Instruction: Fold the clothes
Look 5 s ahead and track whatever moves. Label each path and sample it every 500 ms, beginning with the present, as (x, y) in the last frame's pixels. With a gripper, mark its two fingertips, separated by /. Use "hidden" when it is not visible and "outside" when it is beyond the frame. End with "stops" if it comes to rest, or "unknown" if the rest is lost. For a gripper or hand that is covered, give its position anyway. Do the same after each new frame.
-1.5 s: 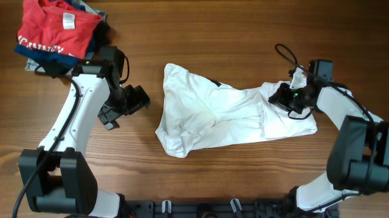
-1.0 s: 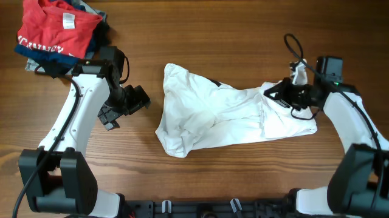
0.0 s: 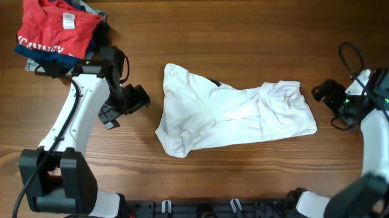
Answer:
white t-shirt with black print: (227, 114) (235, 113) (242, 113) (246, 113) (235, 113) (229, 114) stops
robot's right gripper: (314, 90)/(334, 107) (292, 105)/(305, 115) (308, 112)/(308, 112) (312, 102)/(313, 102) (270, 106)/(272, 106) (254, 105)/(269, 107) (234, 116)/(250, 118) (253, 124)/(255, 124) (270, 120)/(270, 120) (238, 121)/(261, 121) (251, 116)/(257, 117)

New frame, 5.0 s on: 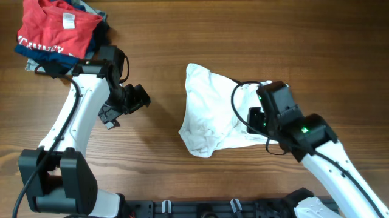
white t-shirt with black print: (229, 114) (229, 114) (229, 114) (229, 114) (229, 114) (229, 114) (229, 114) (229, 114) (230, 113) (216, 112) (178, 113)
robot's left gripper: (120, 124)/(147, 107) (120, 125)/(146, 109) (120, 124)/(147, 107) (121, 122)/(147, 105) (125, 116)/(151, 100) (151, 105)/(173, 93) (163, 117)/(185, 107) (181, 123)/(201, 116) (197, 120)/(208, 115) (192, 119)/(192, 119) (137, 120)/(137, 120)
robot's right gripper: (251, 116)/(257, 117) (260, 110)/(261, 110) (249, 123)/(250, 123) (253, 92)/(254, 92) (241, 67)/(270, 72) (273, 81)/(309, 82) (271, 88)/(306, 89) (262, 88)/(296, 89) (262, 89)/(296, 91) (261, 90)/(295, 92) (266, 78)/(300, 82)

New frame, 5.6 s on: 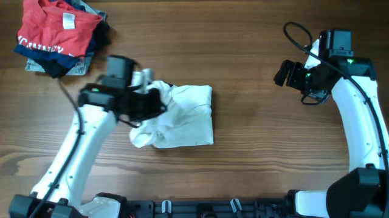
white t-shirt with black print: (175, 116) (183, 118) (183, 118) (183, 118) (183, 118) (185, 119) (186, 119) (188, 116) (191, 115) (193, 118) (193, 122)
robot's left gripper: (164, 109)/(164, 109) (204, 126)/(215, 125) (170, 106)/(196, 95) (133, 111)/(156, 99) (162, 113)/(166, 112) (184, 94)/(184, 94) (209, 94)/(217, 91) (165, 122)/(194, 113) (154, 136)/(180, 127) (182, 146)/(182, 146) (191, 150)/(200, 149)
robot's right gripper: (276, 78)/(304, 89) (272, 79)/(299, 89) (272, 79)/(299, 89) (270, 81)/(298, 90) stops

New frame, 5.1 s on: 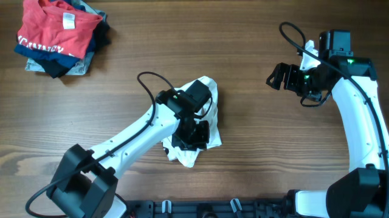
robot's left gripper: (198, 150)/(206, 149) (187, 149)/(196, 147) (189, 148)/(203, 146) (196, 147)/(199, 147) (202, 140)/(202, 140) (214, 140)/(214, 140) (198, 129)/(229, 132) (154, 120)/(183, 115) (160, 128)/(180, 125) (171, 126)/(186, 125) (173, 129)/(182, 128)

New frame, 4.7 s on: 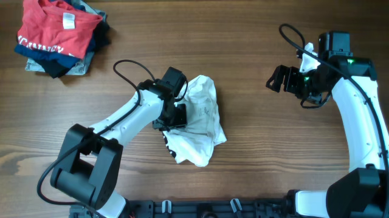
white t-shirt with black print: (194, 122) (194, 122) (194, 122) (195, 122) (197, 121) (198, 121) (198, 121) (197, 120) (198, 119) (201, 118) (204, 116)
robot's left gripper: (174, 128)/(183, 127) (169, 127)/(181, 126) (166, 125)/(174, 124) (170, 123)/(170, 123) (183, 111)/(183, 111) (195, 123)/(198, 123) (181, 108)/(213, 107) (131, 127)/(161, 114) stops
robot's right gripper: (268, 84)/(295, 93) (268, 84)/(295, 93) (268, 84)/(295, 93) (268, 84)/(295, 93) (268, 84)/(295, 92) (268, 85)/(295, 93) (266, 77)/(292, 85) (211, 85)/(223, 86) (206, 99)/(216, 96) (218, 95)/(218, 95) (239, 99)/(258, 98)

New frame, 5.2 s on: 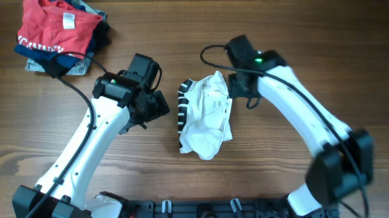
white t-shirt with black print: (205, 116) (205, 116) (205, 116) (205, 116) (205, 116) (205, 116) (205, 117) (207, 117) (215, 116) (216, 115) (222, 113)
robot's left gripper: (130, 124)/(160, 111) (105, 132)/(132, 112) (104, 132)/(132, 112) (104, 132)/(132, 112) (105, 132)/(132, 112) (105, 132)/(132, 112) (104, 132)/(132, 113) (104, 132)/(132, 113) (106, 133)/(134, 113) (174, 136)/(195, 126) (201, 124)/(217, 116)
robot's right gripper: (233, 91)/(256, 89) (203, 134)/(217, 123) (200, 134)/(210, 126) (210, 129)/(210, 129) (197, 125)/(207, 118) (208, 131)/(208, 131) (194, 123)/(207, 116) (210, 124)/(210, 124) (239, 113)/(263, 111) (255, 87)/(276, 97) (253, 88)/(273, 98)

